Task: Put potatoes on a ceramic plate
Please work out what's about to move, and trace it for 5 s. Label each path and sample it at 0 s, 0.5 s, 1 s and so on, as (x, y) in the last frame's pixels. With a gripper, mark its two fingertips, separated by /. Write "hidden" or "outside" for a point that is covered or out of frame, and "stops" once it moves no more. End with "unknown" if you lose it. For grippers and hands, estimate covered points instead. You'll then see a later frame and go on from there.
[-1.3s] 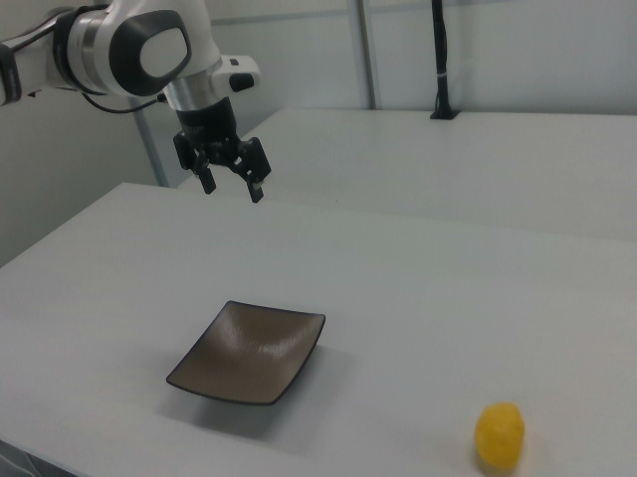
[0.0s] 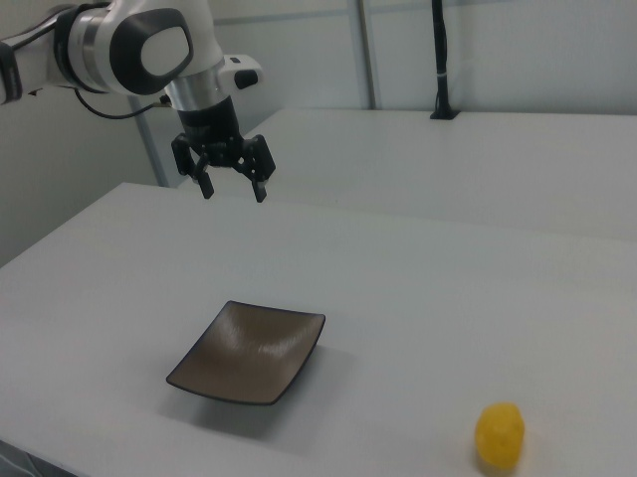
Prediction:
yellow potato: (500, 436) (500, 436) (500, 436) (500, 436) (500, 436) (500, 436) (500, 436) (500, 436) (500, 436) (498, 434) (484, 417)
gripper: (261, 201)/(212, 197) (262, 208)/(211, 206) (287, 222)/(233, 220) (377, 221)/(318, 225) (461, 265)/(395, 268) (498, 339)/(432, 335) (516, 386)/(452, 381) (535, 419)/(470, 413) (537, 436)/(474, 432) (532, 445)/(474, 441) (523, 442)/(480, 440)

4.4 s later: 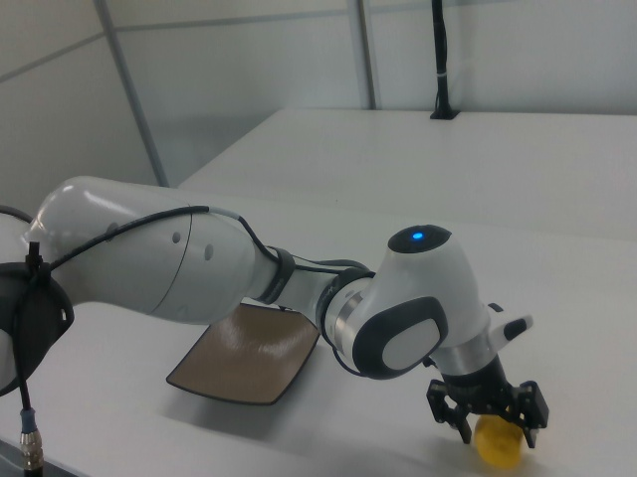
yellow potato: (500, 436) (486, 419) (431, 369) (349, 298) (280, 252) (241, 259) (241, 292) (242, 326) (242, 353) (244, 359) (243, 359)
gripper: (533, 444)/(473, 441) (524, 445)/(482, 442) (473, 371)/(430, 371) (377, 288)/(336, 288) (301, 255)/(265, 254) (263, 271)/(230, 266) (260, 311)/(228, 305) (258, 344)/(228, 338) (264, 351)/(222, 342) (266, 309)/(222, 300) (248, 223)/(205, 213)

